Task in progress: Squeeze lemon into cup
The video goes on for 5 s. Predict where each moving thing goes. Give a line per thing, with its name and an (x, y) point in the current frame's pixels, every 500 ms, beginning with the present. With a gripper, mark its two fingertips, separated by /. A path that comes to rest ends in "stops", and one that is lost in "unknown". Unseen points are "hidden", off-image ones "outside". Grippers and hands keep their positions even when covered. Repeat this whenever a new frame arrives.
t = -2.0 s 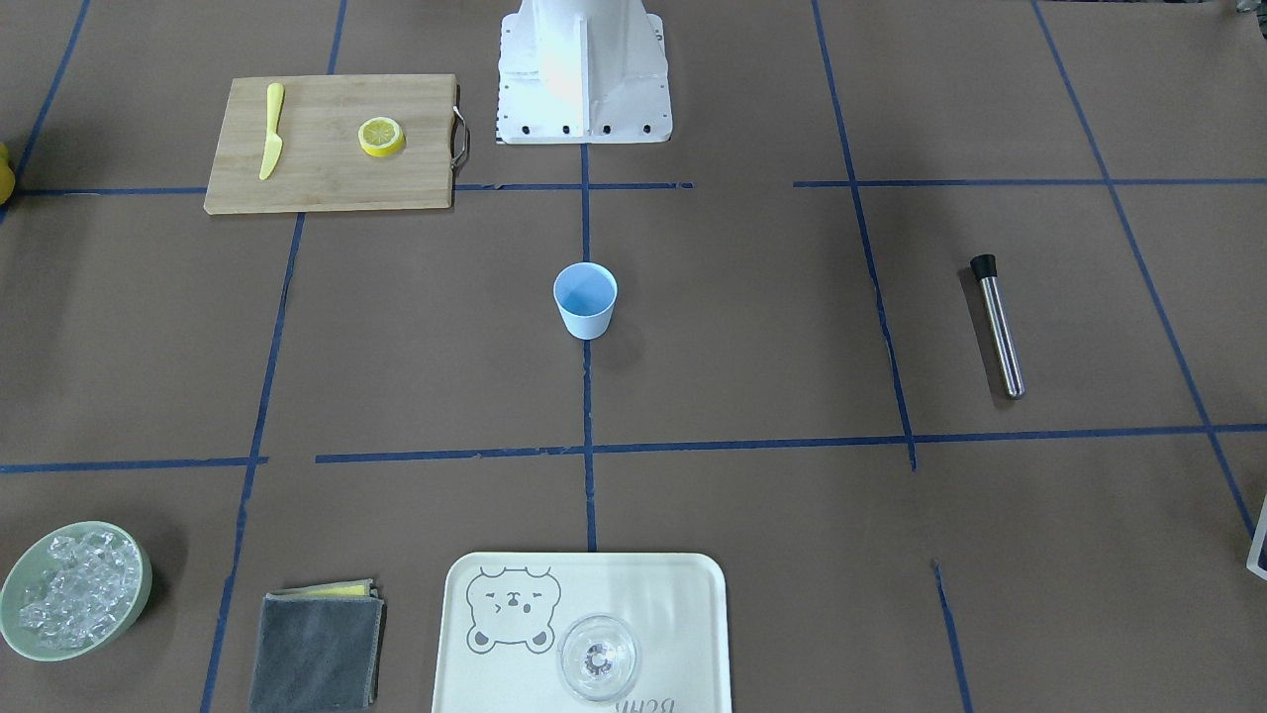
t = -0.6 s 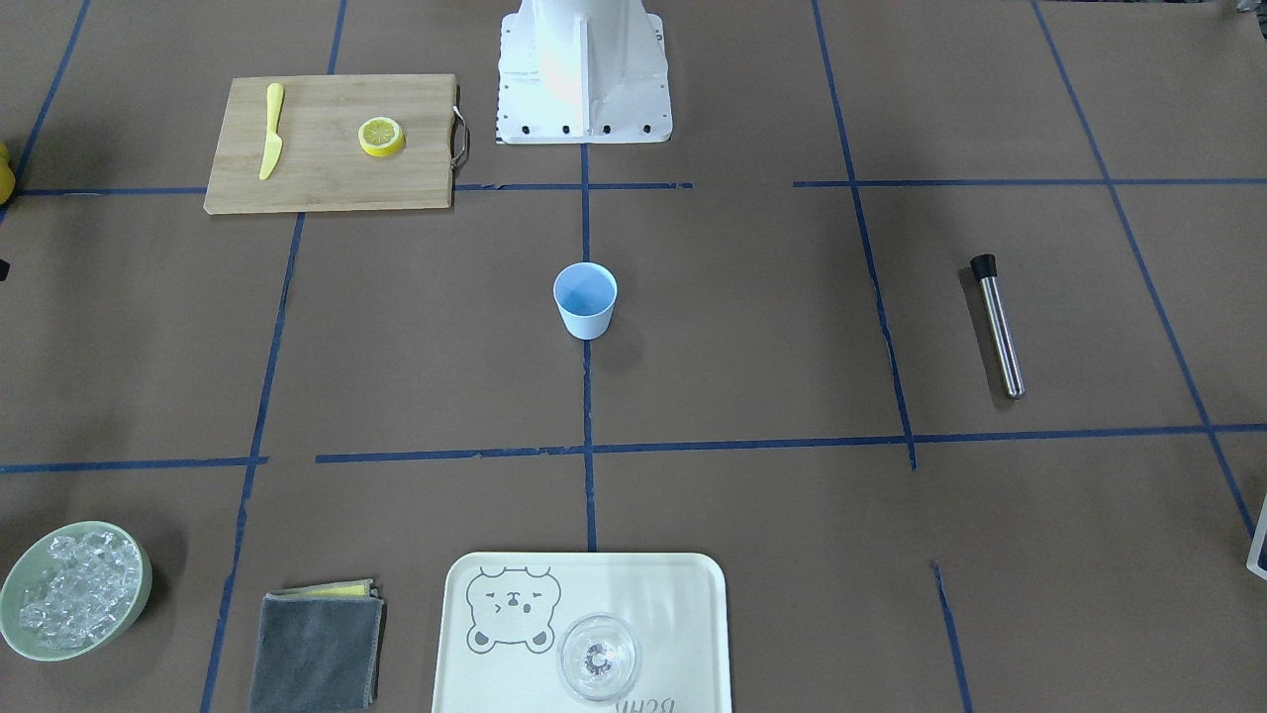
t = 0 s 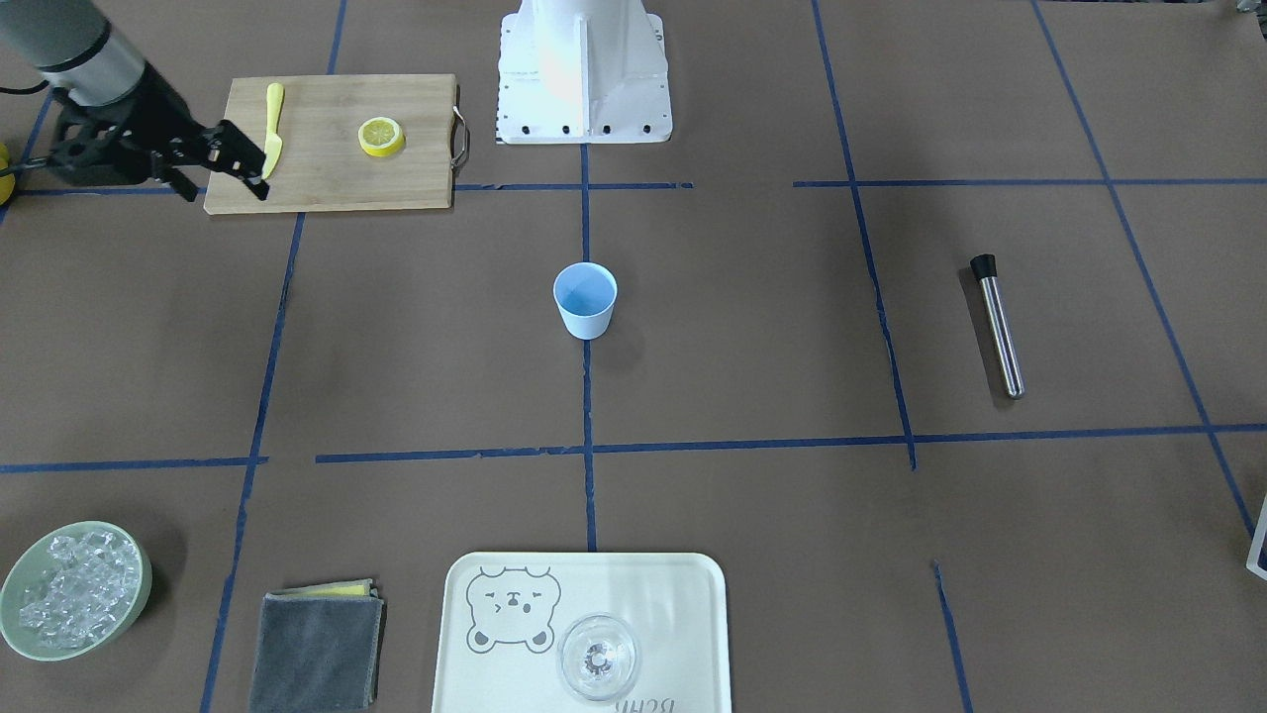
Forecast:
lemon slice: (380, 133) (380, 133) (380, 133) (380, 133) (380, 133) (379, 132) (378, 131) (381, 125) (386, 117) (429, 147) (484, 192)
robot's right gripper: (258, 196)/(192, 197) (392, 141)/(332, 138) (408, 143)/(349, 134) (409, 140)/(351, 130) (408, 138)/(353, 129) (402, 140)/(359, 133) (400, 141)/(361, 134) (401, 136)/(363, 130) (406, 125)/(376, 121) (430, 147)/(406, 143) (506, 202)/(479, 195)

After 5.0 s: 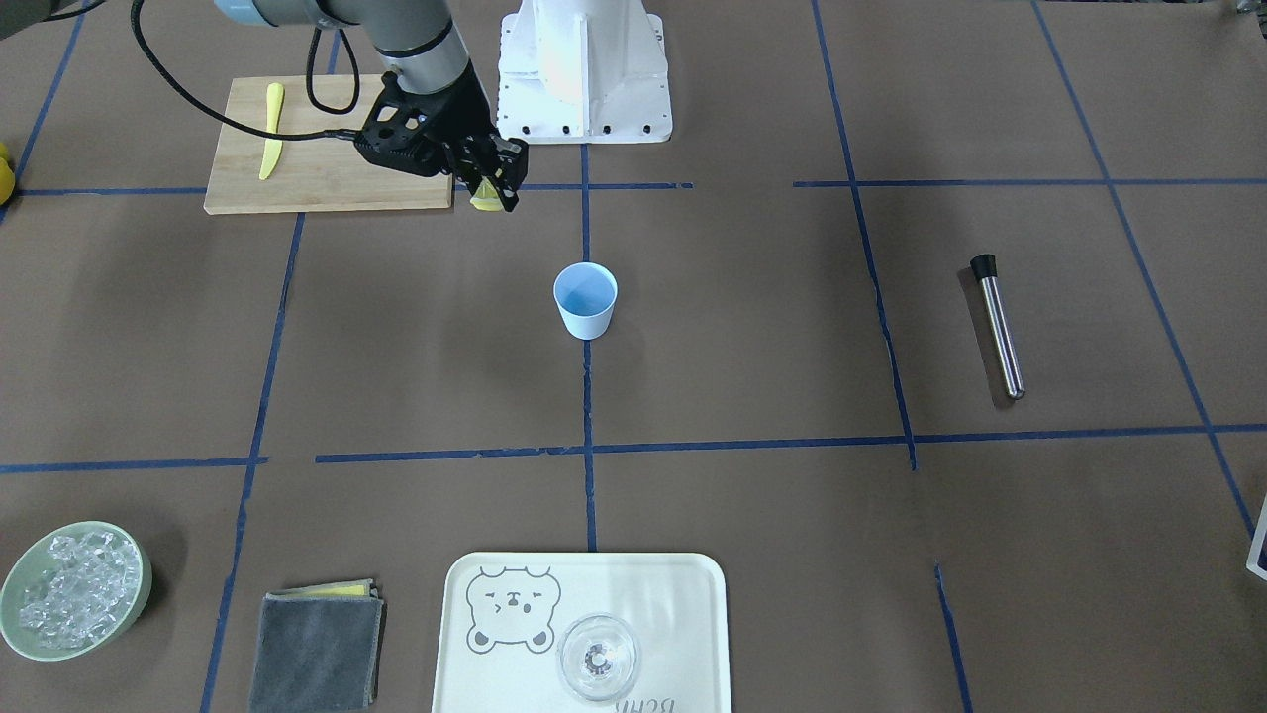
lemon slice: (487, 194) (517, 221) (548, 248) (575, 274) (581, 291) (587, 308) stops
robot's left gripper: outside outside outside outside outside outside outside outside/(1219, 246) (1169, 291)/(1104, 280) (1070, 333)/(1005, 329) (1044, 352)/(981, 349)
robot's right gripper: (510, 205)/(483, 198) (580, 252)/(550, 243) (596, 275)/(562, 264) (596, 281)/(561, 270) (597, 279)/(558, 265) (599, 281)/(554, 266) (596, 285)/(544, 266) (462, 260)/(395, 247) (295, 265)/(220, 260) (268, 274)/(192, 271) (269, 279)/(194, 277)

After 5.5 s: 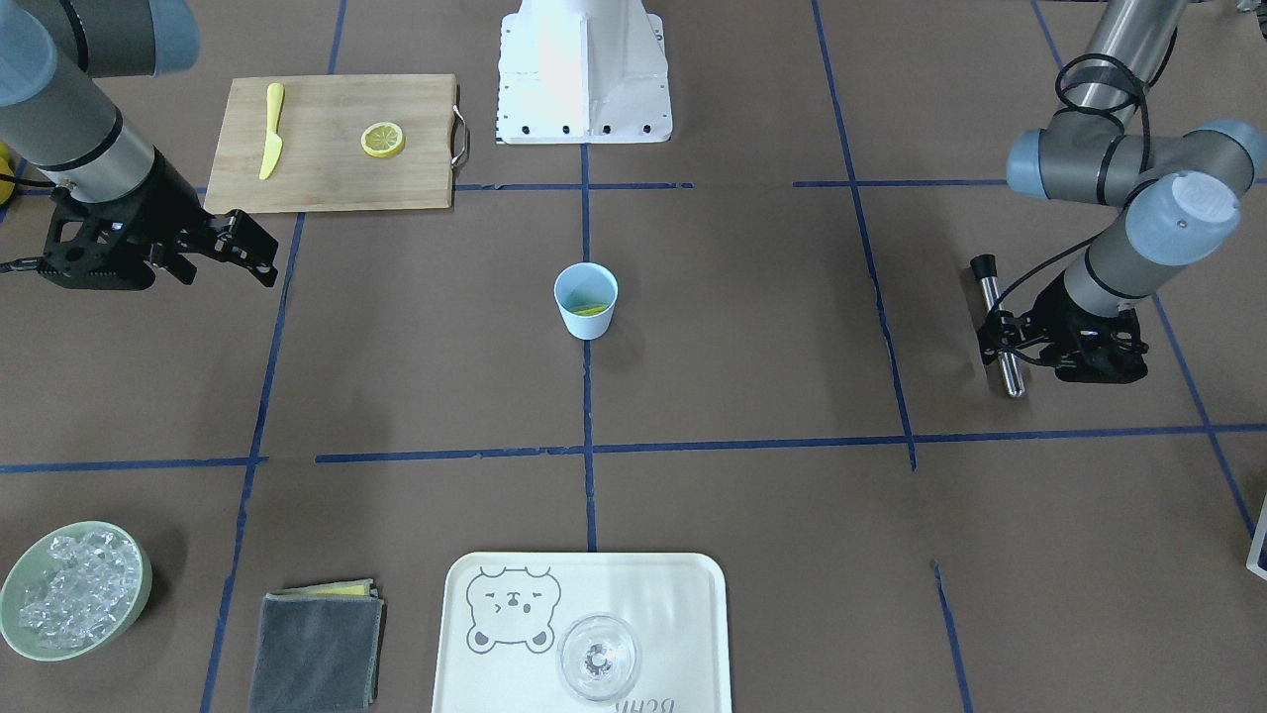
steel muddler with black tip: (998, 325) (986, 321) (974, 316) (890, 294) (775, 264) (681, 248) (616, 254) (593, 263) (588, 275) stops
robot's left gripper: (1041, 360)/(983, 358) (1026, 363)/(989, 362) (998, 363)/(978, 361) (918, 353)/(896, 346) (765, 307)/(742, 295) (677, 264)/(652, 249) (612, 272)/(588, 257) (594, 255)/(570, 243) (582, 270)/(559, 258) (585, 290)/(563, 279) (590, 298)/(568, 287)

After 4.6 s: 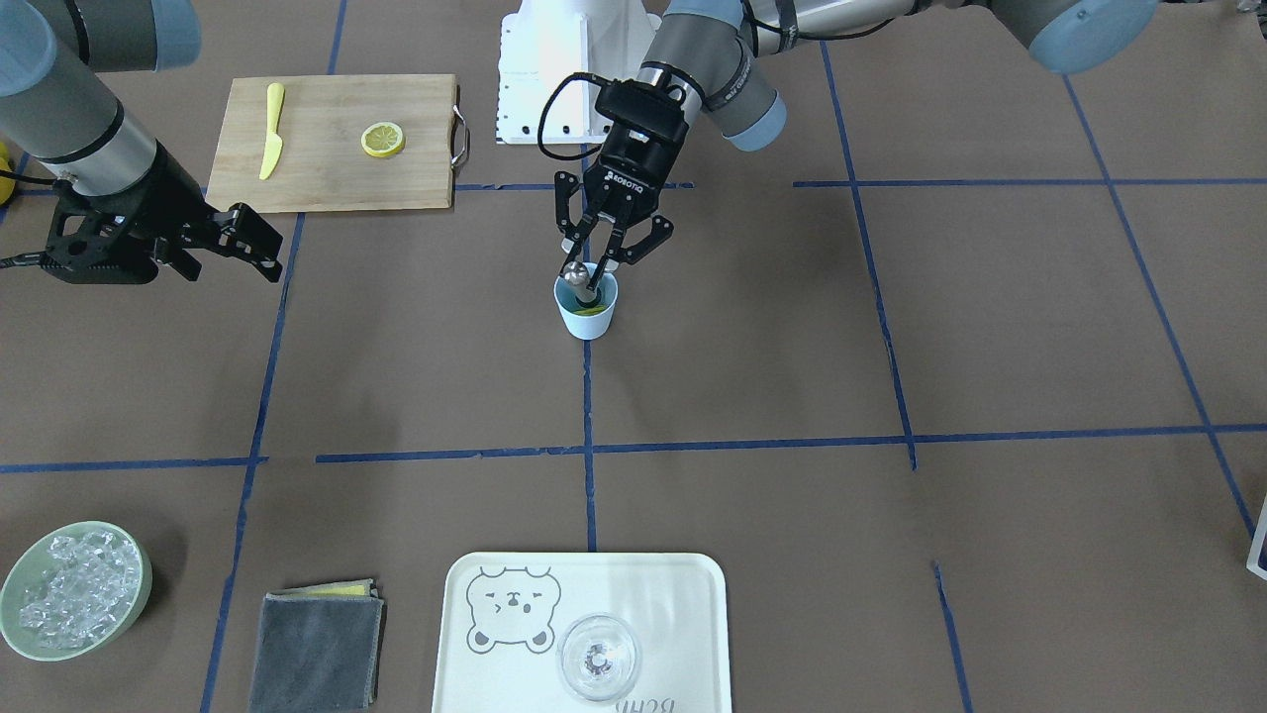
steel muddler with black tip: (582, 289) (579, 277) (575, 266) (580, 259) (644, 291) (752, 307) (881, 315) (1010, 323) (1013, 325) (994, 324) (985, 323)
robot's left gripper: (587, 293)/(565, 283) (590, 298)/(568, 287) (582, 287)/(559, 276) (579, 261)/(554, 249) (627, 303)/(600, 287) (779, 345)/(754, 331) (987, 366)/(963, 359) (1053, 365)/(1032, 366) (1037, 366)/(1017, 368) (1012, 364)/(992, 365) (1003, 362)/(983, 363)

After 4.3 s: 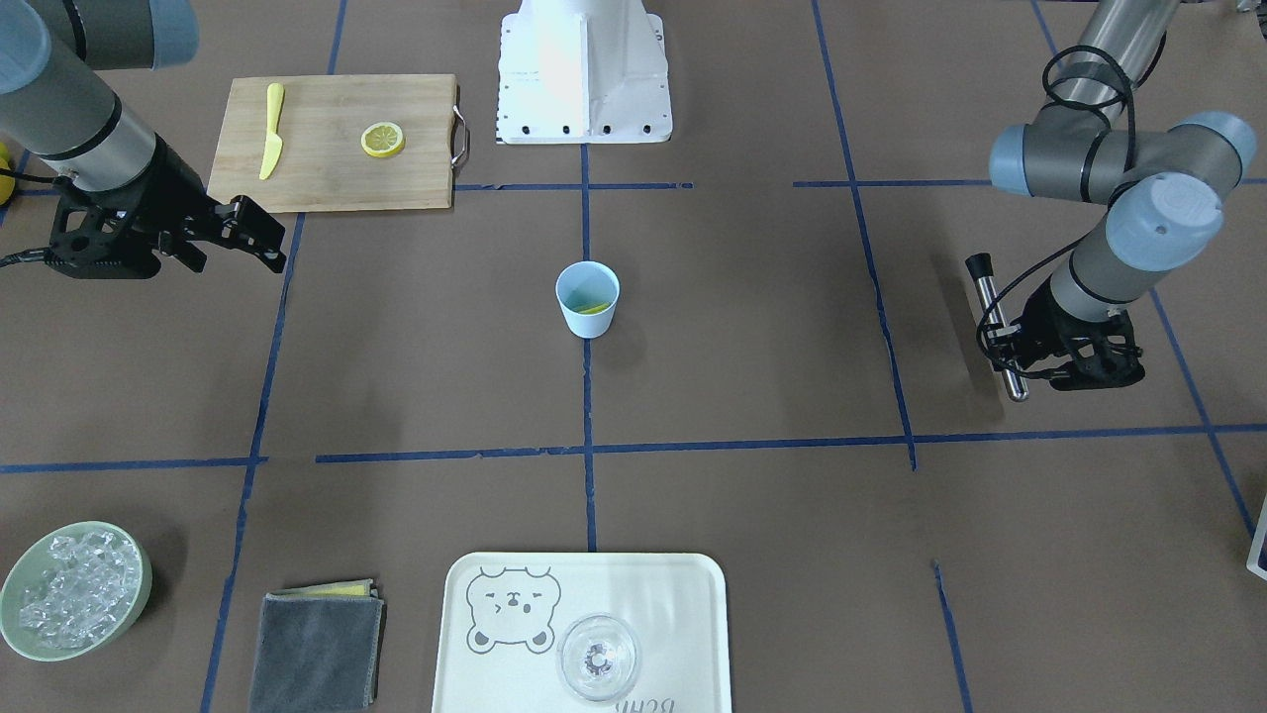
steel muddler with black tip: (998, 325) (989, 323) (980, 322) stops
robot's left gripper: (1016, 364)/(996, 366) (1009, 364)/(989, 365) (994, 360)/(974, 360) (1012, 356)/(954, 355) (1160, 366)/(1080, 357) outside/(1233, 318) outside outside outside outside outside
robot's right gripper: (280, 266)/(207, 265) (282, 265)/(208, 265) (282, 265)/(208, 265) (277, 265)/(203, 265) (197, 291)/(119, 291) (21, 332)/outside outside outside outside stops

